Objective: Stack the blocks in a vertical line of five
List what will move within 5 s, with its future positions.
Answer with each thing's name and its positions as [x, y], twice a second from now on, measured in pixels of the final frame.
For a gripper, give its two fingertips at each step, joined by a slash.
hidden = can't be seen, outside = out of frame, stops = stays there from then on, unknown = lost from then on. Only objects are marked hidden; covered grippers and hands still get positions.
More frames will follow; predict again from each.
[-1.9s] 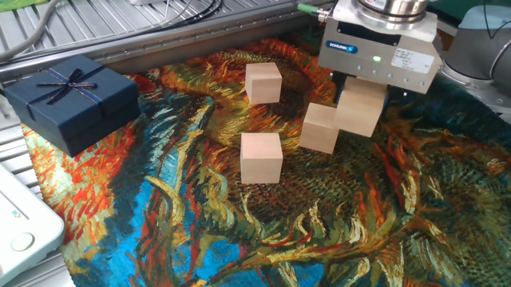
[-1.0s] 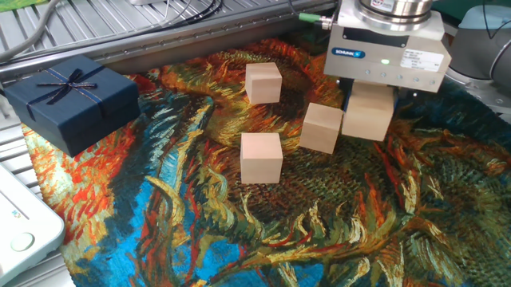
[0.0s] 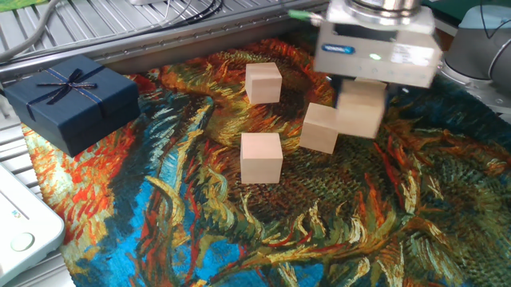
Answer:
wooden cube: [360, 108] [323, 95] [318, 95] [325, 98] [324, 101] [323, 100] [324, 101] [326, 99] [323, 100] [325, 101] [327, 102]
Schunk gripper: [336, 108]/[382, 113] [301, 97]/[346, 102] [296, 96]/[340, 102] [303, 99]/[347, 106] [303, 101]/[347, 109] [301, 100]/[345, 109] [303, 101]/[347, 110] [305, 99]/[349, 107] [302, 100]/[345, 108] [304, 102]/[347, 109] [307, 103]/[350, 109]

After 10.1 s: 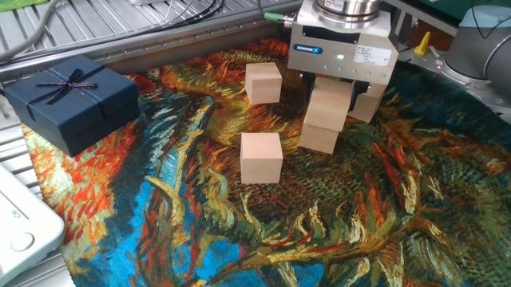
Schunk gripper: [307, 104]/[350, 111] [307, 103]/[350, 110] [306, 102]/[349, 110] [306, 102]/[348, 109] [306, 102]/[349, 109] [305, 102]/[351, 110] [301, 100]/[357, 110] [298, 95]/[355, 105] [295, 91]/[356, 103] [306, 103]/[370, 116] [324, 120]/[390, 133]

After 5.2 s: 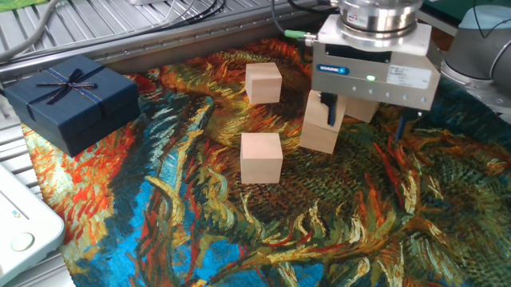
Schunk gripper: [331, 127]/[398, 140] [337, 121]/[403, 135] [341, 117]/[407, 130] [339, 119]/[406, 132] [331, 117]/[391, 131] [323, 112]/[374, 126] [315, 109]/[362, 121] [312, 108]/[357, 119] [311, 107]/[356, 118] [309, 105]/[356, 117] [308, 107]/[361, 119]

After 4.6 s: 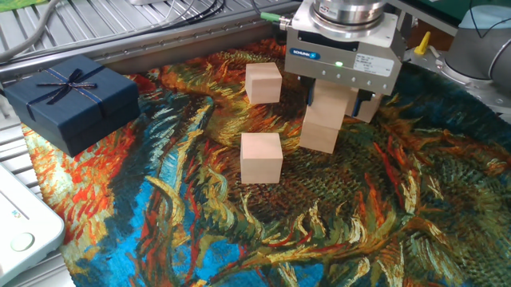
Schunk gripper: [309, 105]/[355, 116] [308, 108]/[363, 120] [307, 111]/[370, 124] [321, 114]/[385, 126] [335, 117]/[399, 129] [341, 118]/[405, 130] [341, 118]/[407, 131] [342, 118]/[408, 131] [349, 115]/[414, 126] [358, 111]/[422, 120] [364, 108]/[427, 115]

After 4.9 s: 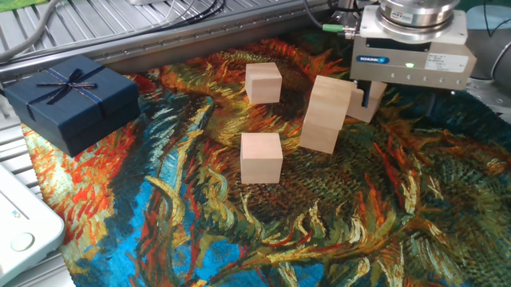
Schunk gripper: [365, 108]/[429, 115] [359, 107]/[422, 114] [354, 106]/[416, 114] [351, 107]/[413, 115] [353, 108]/[414, 116] [353, 108]/[414, 116] [353, 112]/[414, 121] [353, 116]/[415, 125] [355, 119]/[418, 129] [354, 120]/[417, 131] [353, 119]/[415, 133]

